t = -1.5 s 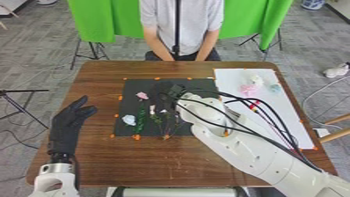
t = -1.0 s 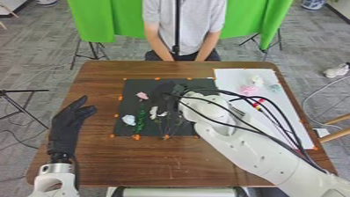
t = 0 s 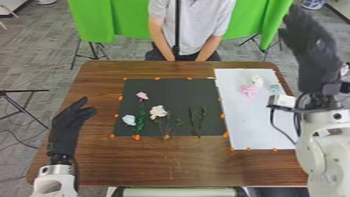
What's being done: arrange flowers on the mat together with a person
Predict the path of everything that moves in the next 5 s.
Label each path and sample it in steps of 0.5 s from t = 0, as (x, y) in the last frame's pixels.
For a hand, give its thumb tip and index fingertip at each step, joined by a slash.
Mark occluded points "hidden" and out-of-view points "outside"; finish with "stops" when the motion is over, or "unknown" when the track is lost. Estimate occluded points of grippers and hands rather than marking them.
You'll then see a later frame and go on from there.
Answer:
large pink flower: (249, 90) (248, 90) (246, 90) (244, 90) (182, 111) (174, 115) stops
left robot hand: (97, 111)/(86, 98) (98, 109)/(88, 96) (99, 107)/(89, 94) (101, 105)/(91, 92) (101, 104)/(92, 91) (102, 105)/(92, 92) (102, 105)/(93, 92) (103, 106)/(94, 93) (103, 107)/(94, 94) stops
right robot hand: (279, 31)/(285, 16) (275, 53)/(281, 41) (271, 75)/(277, 66) (266, 97)/(273, 91) (266, 97)/(274, 90) (267, 97)/(274, 90) (274, 94)/(281, 84) (284, 88)/(292, 74) (269, 80)/(279, 69) (272, 86)/(283, 74) (268, 93)/(275, 84)
human hand on the left: outside outside outside (242, 85)/(240, 92) (184, 102)/(181, 107) (213, 63)/(213, 69) outside outside (174, 54)/(176, 59) outside outside

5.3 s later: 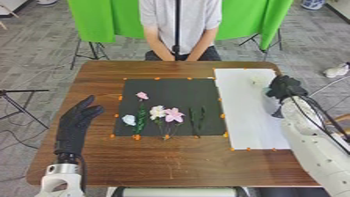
small teal flower: (269, 91) (270, 86) (230, 71) (187, 95) (193, 101) (195, 103) (197, 104) (198, 105) (200, 108) stops
left robot hand: (103, 109)/(94, 96) (104, 109)/(94, 96) (104, 109)/(94, 96) (104, 110)/(94, 97) (104, 110)/(94, 98) (104, 111)/(94, 98) (104, 111)/(94, 98) (105, 110)/(95, 98) (105, 110)/(95, 98) (106, 109)/(96, 97) (111, 108)/(102, 96)
right robot hand: (266, 94)/(270, 86) (272, 89)/(273, 81) (231, 74)/(231, 66) (193, 96)/(190, 88) (198, 102)/(195, 94) (200, 104)/(197, 96) (201, 106)/(198, 97) (204, 105)/(198, 95) (221, 88)/(214, 75) (276, 39)/(267, 21) (267, 81)/(270, 69)

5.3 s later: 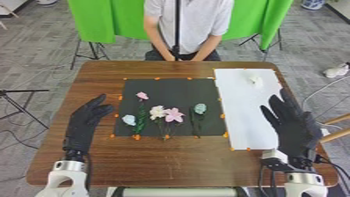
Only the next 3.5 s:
cream flower: (255, 81) (255, 81) (256, 88) (216, 116) (212, 119) stops
right robot hand: (261, 107)/(271, 97) (262, 105)/(273, 95) (264, 106)/(271, 98) (262, 106)/(269, 99) (260, 107)/(266, 100) (260, 108)/(266, 101) (259, 109)/(264, 102) (258, 110)/(261, 103)
human hand on the left: outside (234, 38)/(238, 44) (256, 81)/(255, 86) (215, 106)/(213, 112) (218, 67)/(218, 72) outside outside outside

